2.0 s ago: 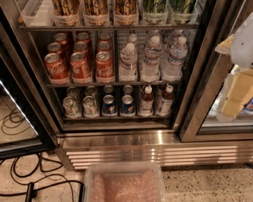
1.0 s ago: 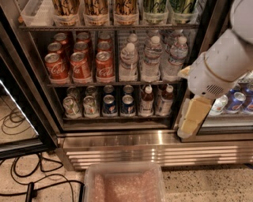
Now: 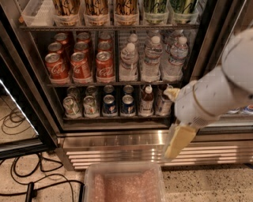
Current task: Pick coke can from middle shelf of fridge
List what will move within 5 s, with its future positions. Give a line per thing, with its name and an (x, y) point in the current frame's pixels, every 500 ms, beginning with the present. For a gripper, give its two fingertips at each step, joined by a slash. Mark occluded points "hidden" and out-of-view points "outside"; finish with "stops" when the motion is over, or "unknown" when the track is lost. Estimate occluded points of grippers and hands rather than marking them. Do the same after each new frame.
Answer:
robot gripper: (164, 92)/(165, 159) (145, 97)/(139, 159) (138, 93)/(127, 153) (136, 93)/(123, 153) (132, 95)/(112, 151) (122, 91)/(98, 144) (112, 89)/(87, 138) (109, 90)/(84, 137) (102, 90)/(79, 131) (98, 84)/(76, 121) (96, 82)/(74, 116)

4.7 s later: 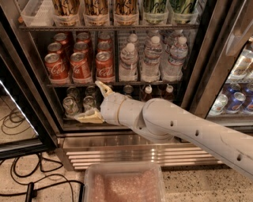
robot gripper: (96, 82)/(75, 117) (96, 81)/(73, 116) (95, 81)/(72, 115) (93, 80)/(71, 112) (87, 80)/(69, 105) (86, 77)/(68, 100) (85, 75)/(68, 97) (85, 75)/(71, 92) (86, 73)/(74, 88) (88, 68)/(75, 84) (89, 62)/(72, 83)

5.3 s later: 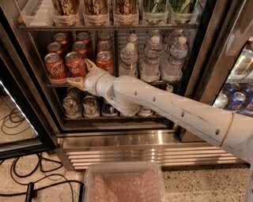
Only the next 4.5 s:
red Coca-Cola can: (77, 66) (77, 66) (77, 66) (77, 65) (77, 65) (73, 64) (62, 65) (67, 75) (71, 85) (74, 92)
red Coca-Cola can: (81, 55) (81, 55) (81, 55) (81, 55) (81, 55) (82, 58) (81, 66) stops
red Coca-Cola can: (85, 45) (85, 45) (85, 45) (85, 45) (85, 45) (84, 47) (83, 55) stops
robot gripper: (86, 60)/(68, 80) (86, 60)/(68, 79) (85, 60)/(70, 75) (86, 60)/(70, 75) (85, 60)/(70, 75) (81, 58)/(66, 73) (71, 57)/(58, 75) (75, 67)/(61, 86) (79, 77)/(64, 96) (81, 84)/(66, 104)

